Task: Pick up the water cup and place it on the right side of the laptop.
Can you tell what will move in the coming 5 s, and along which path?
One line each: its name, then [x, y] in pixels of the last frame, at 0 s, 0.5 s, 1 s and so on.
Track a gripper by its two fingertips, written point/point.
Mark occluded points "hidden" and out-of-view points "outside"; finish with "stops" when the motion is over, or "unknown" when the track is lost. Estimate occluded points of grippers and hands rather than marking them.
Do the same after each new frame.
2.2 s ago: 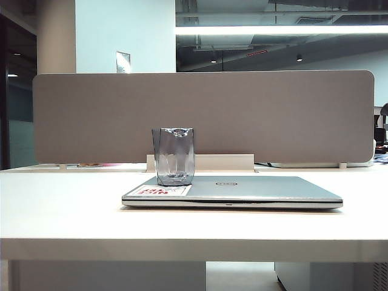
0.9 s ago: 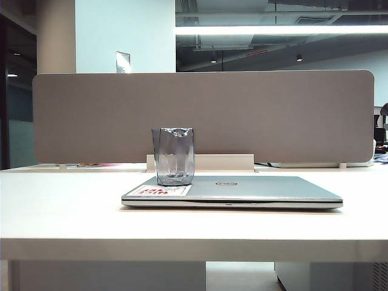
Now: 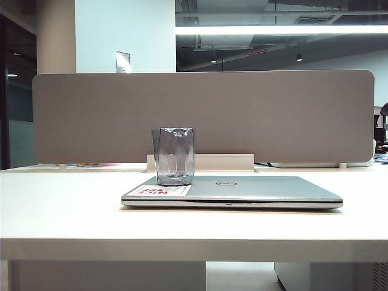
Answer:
clear plastic cup with handle: [173, 156] [173, 156] [173, 156] [173, 156] [173, 156] [173, 156] [173, 156] [173, 156] [176, 156] [181, 156] [187, 156]
robot's right gripper: outside outside [387, 41]/outside [335, 71]/[336, 72] [264, 93]/[265, 93] [206, 112]/[207, 113] [159, 119]/[160, 120] [159, 137]/[160, 137] [173, 138]/[174, 138] [192, 141]/[193, 141] [214, 144]/[215, 144]

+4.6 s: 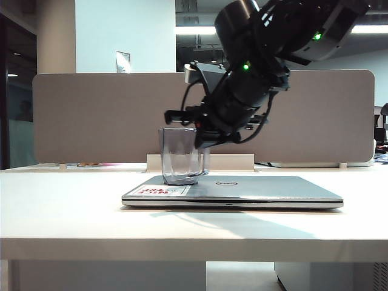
clear plastic cup with handle: [182, 156] [188, 156] [191, 156] [191, 156] [191, 156] [191, 156] [191, 156] [191, 156] [191, 156] [193, 157] [203, 126]
robot's right gripper: [200, 144]/[201, 144] [216, 144]/[218, 144] [218, 145]/[219, 145] [215, 153]/[229, 152] [227, 150]/[245, 150] [219, 155]/[238, 157] [214, 163]/[233, 165] [210, 158]/[228, 160] [213, 158]/[222, 159] [217, 156]/[220, 157] [220, 128]/[222, 128]

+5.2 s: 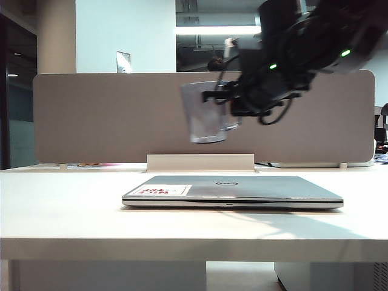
clear plastic cup with handle: [208, 112] [306, 100] [358, 115] [365, 146] [367, 168] [364, 172] [362, 173] [361, 173] [360, 173] stops
robot's right gripper: [234, 110]/[236, 110] [329, 97]/[331, 97] [387, 117]/outside outside outside outside outside [387, 172]/outside [386, 170]/outside outside outside

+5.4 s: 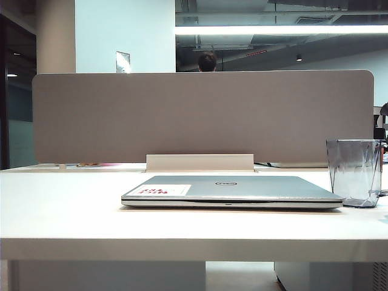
robot's right gripper: outside outside outside [386, 155]/[387, 155] outside outside outside outside outside outside outside

